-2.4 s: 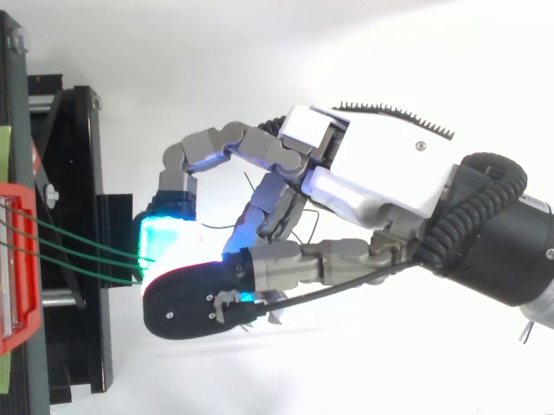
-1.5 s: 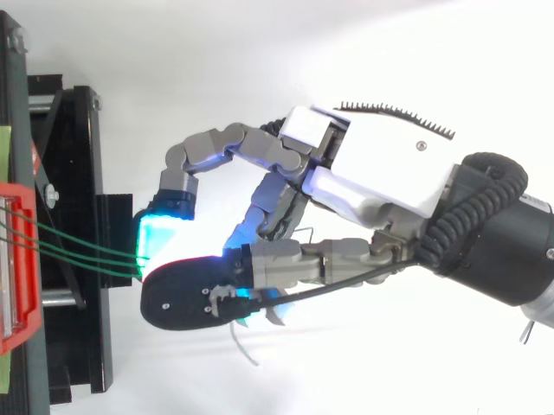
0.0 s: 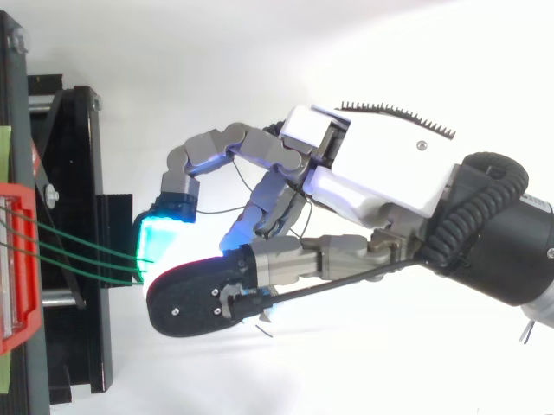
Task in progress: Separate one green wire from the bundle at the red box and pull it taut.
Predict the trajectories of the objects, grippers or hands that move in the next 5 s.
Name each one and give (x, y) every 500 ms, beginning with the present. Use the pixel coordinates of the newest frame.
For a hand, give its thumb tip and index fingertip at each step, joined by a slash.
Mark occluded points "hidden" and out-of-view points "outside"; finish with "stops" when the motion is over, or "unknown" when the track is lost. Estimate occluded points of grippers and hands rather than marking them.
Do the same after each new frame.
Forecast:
green wire: (160, 262) (162, 260) (163, 256) (162, 248) (163, 248) (163, 246) (164, 239) (163, 230) (164, 235) (163, 243) (163, 246)
green wire: (159, 271) (159, 271) (158, 268) (158, 259) (159, 258) (159, 256) (162, 249) (161, 240) (160, 244) (160, 251) (161, 256)
green wire: (145, 284) (145, 283) (145, 282) (145, 282) (145, 281) (147, 279) (149, 277) stops
five-fingered robot hand: (151, 307)/(163, 284) (153, 316)/(165, 284) (153, 316)/(166, 284) (151, 303)/(165, 283) (153, 303)/(167, 282) (150, 298)/(168, 281) (155, 302)/(167, 274) (148, 270)/(168, 267) (149, 269)/(170, 266) (153, 288)/(171, 269) (156, 301)/(171, 270)

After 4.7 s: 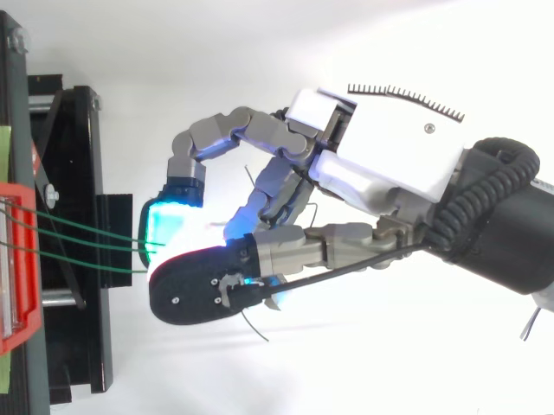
green wire: (163, 244) (164, 246) (165, 240) (165, 238) (165, 237) (161, 228) stops
green wire: (160, 252) (162, 258) (163, 256) (162, 260) (161, 270) (162, 268) (161, 269) (161, 268) (160, 265) stops
five-fingered robot hand: (154, 295)/(171, 270) (158, 305)/(170, 270) (157, 296)/(169, 266) (158, 295)/(167, 264) (159, 293)/(165, 264) (151, 239)/(164, 260) (147, 264)/(166, 263) (148, 264)/(167, 262) (154, 259)/(171, 261) (149, 255)/(171, 260) (149, 254)/(171, 259)

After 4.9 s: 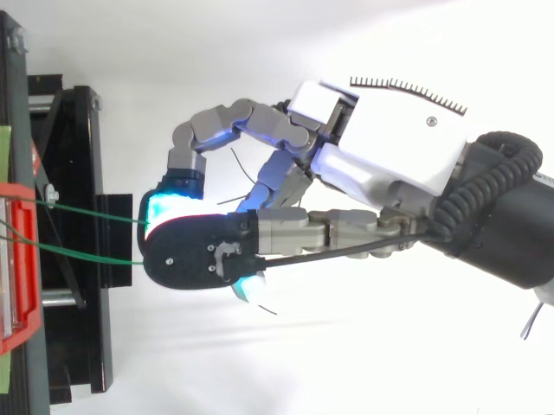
green wire: (161, 224) (162, 223) (163, 223) (162, 228) (162, 231) (162, 230) (164, 229) (163, 229) (163, 233) (164, 241) (163, 234)
green wire: (160, 263) (160, 263) (161, 261) (160, 260) (159, 260) (159, 259) (156, 264) (106, 301) (92, 304) stops
green wire: (149, 263) (150, 263) (150, 261) (149, 260) (149, 260) (150, 259) (148, 259) (128, 274) (104, 292) (99, 290) (94, 288)
five-fingered robot hand: (149, 256)/(171, 260) (151, 245)/(173, 256) (150, 246)/(177, 255) (153, 256)/(178, 256) (154, 261)/(178, 256) (153, 260)/(180, 255) (152, 258)/(176, 253) (153, 260)/(171, 252) (153, 263)/(171, 254) (157, 271)/(173, 265) (171, 250)/(166, 273)

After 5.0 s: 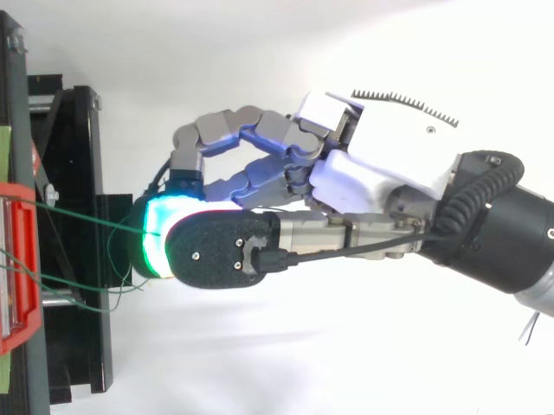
green wire: (163, 234) (159, 249) stops
five-fingered robot hand: (171, 250)/(166, 273) (166, 265)/(164, 288) stops

